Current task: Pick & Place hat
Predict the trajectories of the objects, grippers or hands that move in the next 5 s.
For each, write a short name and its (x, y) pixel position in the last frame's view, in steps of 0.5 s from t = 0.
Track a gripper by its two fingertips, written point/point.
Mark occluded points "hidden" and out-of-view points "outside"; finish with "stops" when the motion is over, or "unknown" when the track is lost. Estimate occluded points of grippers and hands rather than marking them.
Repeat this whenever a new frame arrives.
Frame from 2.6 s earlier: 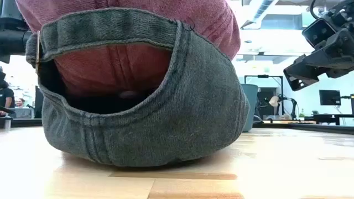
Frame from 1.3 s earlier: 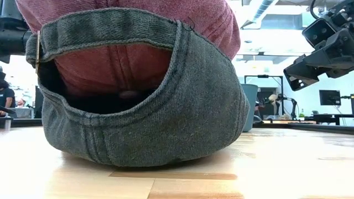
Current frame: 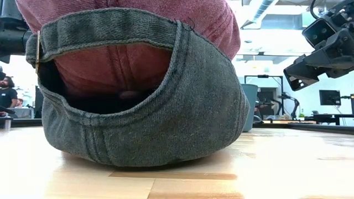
robot's left gripper: (107, 51)/(105, 47) (107, 51)/(105, 47) (107, 51)/(105, 47) (107, 51)/(105, 47) (108, 45)/(106, 41) (108, 29)/(105, 22) (107, 30)/(99, 21) (110, 24)/(100, 14) (110, 23)/(100, 12) (111, 21)/(100, 11) (111, 18)/(101, 7)
robot's right gripper: (303, 64)/(288, 72) (303, 63)/(288, 72) (303, 64)/(288, 72) (300, 49)/(284, 58) outside outside outside/(232, 0) (219, 11)/(213, 19) (229, 30)/(220, 37) (240, 37)/(228, 45) (233, 32)/(224, 40)

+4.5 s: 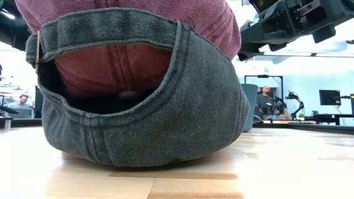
dark gray baseball cap: hidden hidden hidden hidden hidden hidden hidden hidden (196, 61) (191, 19) hidden
robot's left gripper: (111, 21)/(100, 11) (111, 18)/(101, 7) (107, 6)/outside (107, 7)/outside (107, 7)/outside (108, 7)/outside (108, 7)/outside (111, 9)/outside (112, 10)/outside (118, 15)/(110, 6) (137, 13)/(131, 5)
robot's right gripper: (240, 37)/(228, 45) (233, 32)/(224, 40) (217, 56)/(208, 61) (213, 62)/(203, 68) (224, 52)/(210, 58) (217, 55)/(215, 55) (204, 38)/(204, 38) (184, 12)/(184, 12) outside outside outside

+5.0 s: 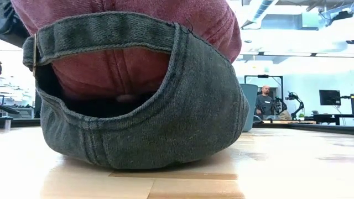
robot's left gripper: (137, 13)/(131, 5) (168, 5)/outside outside outside outside outside (154, 9)/(154, 8) (129, 10)/(129, 10) (125, 26)/(125, 26) (123, 27)/(123, 26) (123, 29)/(122, 28)

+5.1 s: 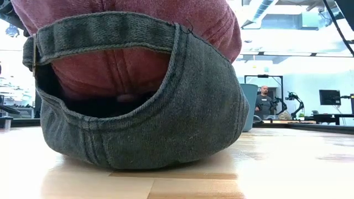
robot's left gripper: (123, 29)/(122, 28) (123, 28)/(122, 28) (123, 28)/(122, 28) (125, 27)/(125, 27) (126, 25)/(126, 25) (126, 25)/(126, 25) (126, 25)/(126, 25) (126, 26)/(126, 25) (126, 26)/(126, 25) (121, 21)/(121, 21) (121, 20)/(120, 20)
robot's right gripper: outside outside outside (148, 10)/(148, 10) (154, 18)/(154, 18) (146, 3)/(146, 3) outside outside (149, 8)/(149, 8) (177, 0)/(177, 0) outside

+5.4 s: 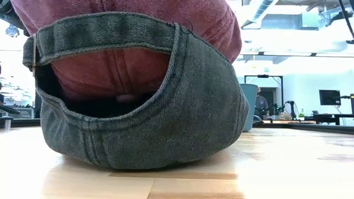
dark gray baseball cap: hidden hidden hidden hidden hidden hidden hidden hidden (196, 61) (202, 69) (202, 83)
robot's left gripper: (121, 20)/(120, 19) (121, 20)/(120, 19) (121, 20)/(120, 19) (121, 20)/(120, 19) (125, 19)/(124, 17) (135, 29)/(129, 23) stops
robot's right gripper: outside outside outside outside outside outside outside (211, 3)/(211, 3) (215, 18)/(215, 18) (219, 23)/(219, 23) (215, 38)/(215, 38)

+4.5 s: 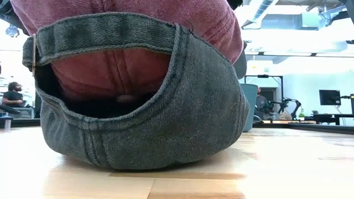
dark gray baseball cap: (202, 69) (202, 83) (196, 94) hidden hidden hidden hidden hidden hidden hidden hidden
robot's right gripper: (219, 23)/(219, 23) (215, 38)/(215, 38) (211, 49)/(211, 49) (214, 67)/(214, 67) (218, 73)/(218, 73) (220, 73)/(220, 73) (220, 73)/(220, 73) (220, 73)/(219, 73) (220, 73)/(220, 72) (222, 74)/(222, 72) (223, 57)/(224, 55)

